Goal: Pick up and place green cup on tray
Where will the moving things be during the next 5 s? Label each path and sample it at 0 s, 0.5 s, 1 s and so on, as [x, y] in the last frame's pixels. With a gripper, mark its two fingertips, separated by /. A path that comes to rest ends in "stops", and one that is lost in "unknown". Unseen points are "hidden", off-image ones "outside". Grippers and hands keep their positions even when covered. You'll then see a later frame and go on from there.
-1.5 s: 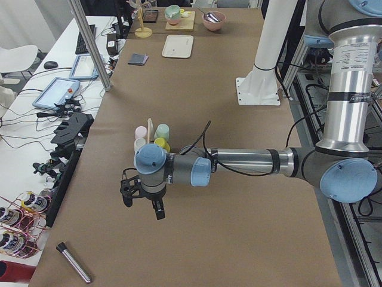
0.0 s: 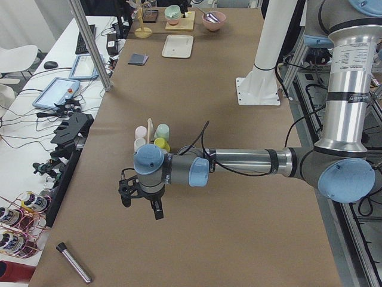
robot's left gripper: [158, 215]/[154, 194] [159, 215]/[154, 194] [157, 207]/[153, 186] [162, 174]/[160, 155] [162, 139]/[165, 123] [160, 115]/[173, 106] [155, 109]/[172, 112] [165, 109]/[179, 120] [167, 115]/[176, 128] [164, 119]/[172, 132] [164, 121]/[171, 133]
robot's right gripper: [185, 18]/[187, 13] [179, 29]/[181, 24] [178, 34]/[179, 28] [179, 35]/[180, 29] [180, 37]/[181, 31] stops

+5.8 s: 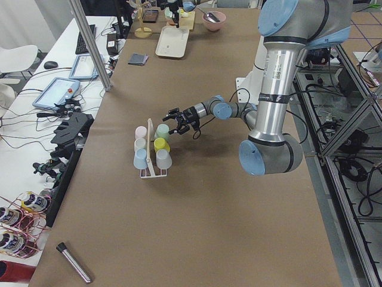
green cup: [162, 133] [162, 133] [162, 133] [162, 133] [162, 133] [162, 133] [162, 133] [162, 133] [161, 132] [160, 129] [160, 123]
cream tray: [173, 42] [174, 49] [176, 57] [178, 69] [181, 82] [185, 92] [187, 95] [190, 97] stops
robot's left gripper: [162, 123]/[168, 135] [162, 127]/[168, 139] [162, 128]/[168, 140] [162, 126]/[168, 138] [162, 127]/[168, 139] [162, 127]/[168, 139] [161, 128]/[167, 140] [160, 129]/[166, 140] [160, 130]/[165, 141] [159, 128]/[163, 136] [158, 123]/[162, 131]
robot's right gripper: [178, 27]/[178, 26] [176, 28]/[176, 28] [177, 41]/[177, 41] [182, 53]/[182, 53] [186, 71]/[186, 71] [191, 77]/[191, 77] [194, 79]/[194, 79] [193, 80]/[193, 79] [184, 73]/[185, 70] [177, 61]/[176, 57] [183, 43]/[181, 39]

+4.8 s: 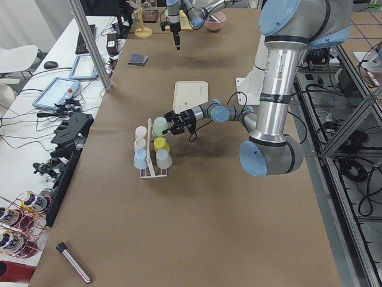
green cup: [159, 127] [160, 118] [162, 109] [164, 100] [168, 92] [178, 87] [187, 84] [188, 85] [189, 87] stops
robot's left gripper: [158, 124]/[162, 133] [158, 117]/[163, 126] [156, 98]/[159, 109] [159, 89]/[162, 101] [166, 85]/[173, 92] [176, 83]/[185, 83] [189, 86]/[198, 83] [190, 86]/[199, 82] [186, 86]/[194, 81] stops
robot's right gripper: [179, 49]/[177, 45] [185, 33]/[183, 29] [189, 19]/[187, 15] [193, 12]/[191, 7] stops

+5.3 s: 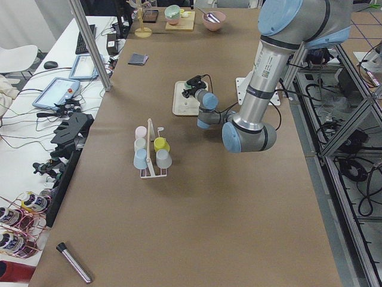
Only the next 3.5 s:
robot's left gripper: [184, 89]/[196, 83] [180, 79]/[192, 73] [158, 74]/[169, 68] [126, 98]/[136, 91] [114, 142]/[120, 128] [143, 184]/[140, 165] [162, 206]/[158, 185] [164, 207]/[160, 186]

